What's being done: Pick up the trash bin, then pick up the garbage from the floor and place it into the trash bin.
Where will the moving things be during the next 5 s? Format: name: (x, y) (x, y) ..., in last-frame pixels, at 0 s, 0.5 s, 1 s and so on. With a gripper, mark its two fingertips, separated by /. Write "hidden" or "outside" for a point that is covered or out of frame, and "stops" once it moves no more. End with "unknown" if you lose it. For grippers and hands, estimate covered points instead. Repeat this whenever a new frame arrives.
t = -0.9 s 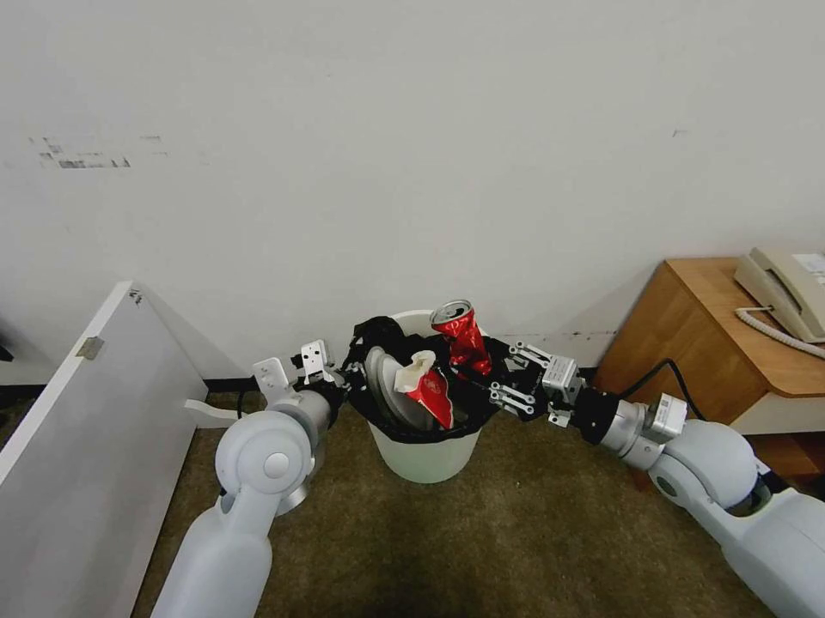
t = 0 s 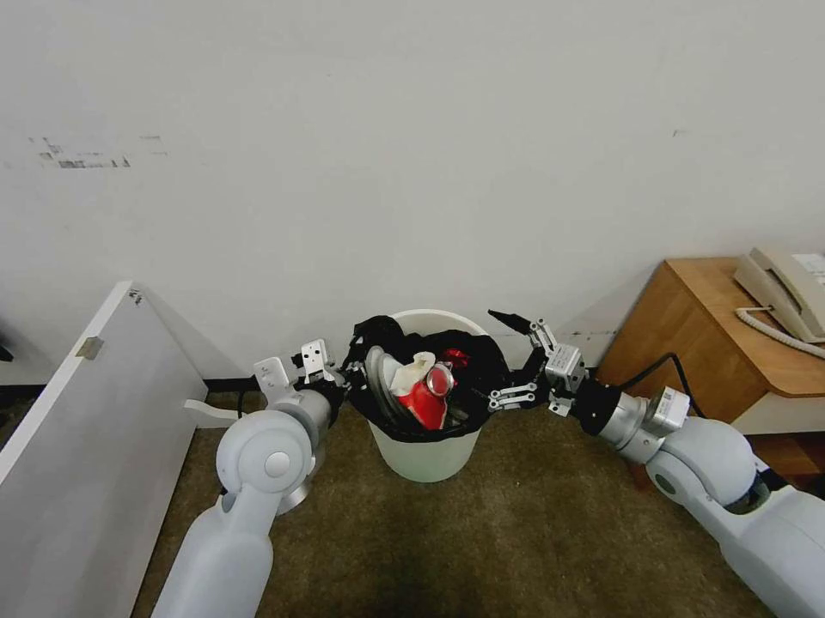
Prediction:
white trash bin with black liner: (424, 391) (424, 391) (420, 379) (411, 348) (402, 318) (402, 315) (401, 317) stops
crushed red soda can: (447, 370) (446, 370) (441, 359) (433, 331) (425, 303) (426, 300) (425, 303) stops
robot's left gripper: (361, 362)/(364, 361) (362, 362)/(364, 361) (354, 349)/(356, 348) (348, 322)/(350, 321) (320, 294)/(323, 293) stops
robot's right gripper: (494, 315)/(458, 371) (495, 314)/(459, 370) (535, 256)/(484, 309) (586, 221)/(525, 270) (599, 219)/(536, 263) (663, 223)/(589, 238) (772, 221)/(677, 228) (793, 212)/(695, 224) (786, 219)/(692, 239) (772, 236)/(680, 256) (773, 234)/(680, 255)

